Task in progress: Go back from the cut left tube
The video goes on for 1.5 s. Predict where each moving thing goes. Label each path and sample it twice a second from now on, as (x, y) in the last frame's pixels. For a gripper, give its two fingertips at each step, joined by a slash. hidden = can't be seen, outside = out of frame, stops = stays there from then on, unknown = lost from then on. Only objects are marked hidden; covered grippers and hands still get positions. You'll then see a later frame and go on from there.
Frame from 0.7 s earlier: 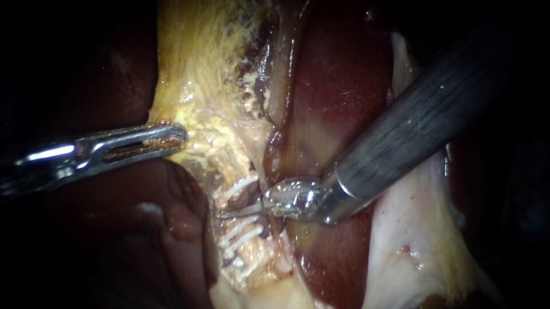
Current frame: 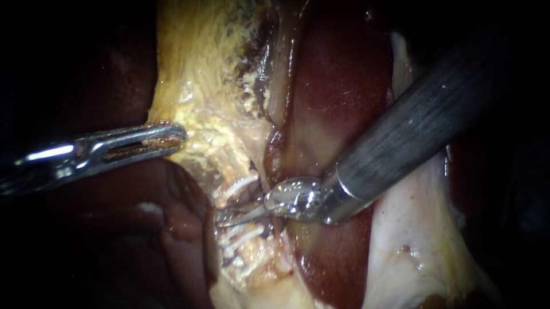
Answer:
right gripper: (218, 221)/(217, 226) (233, 225)/(237, 237) (273, 191)/(287, 233) (312, 153)/(322, 199)

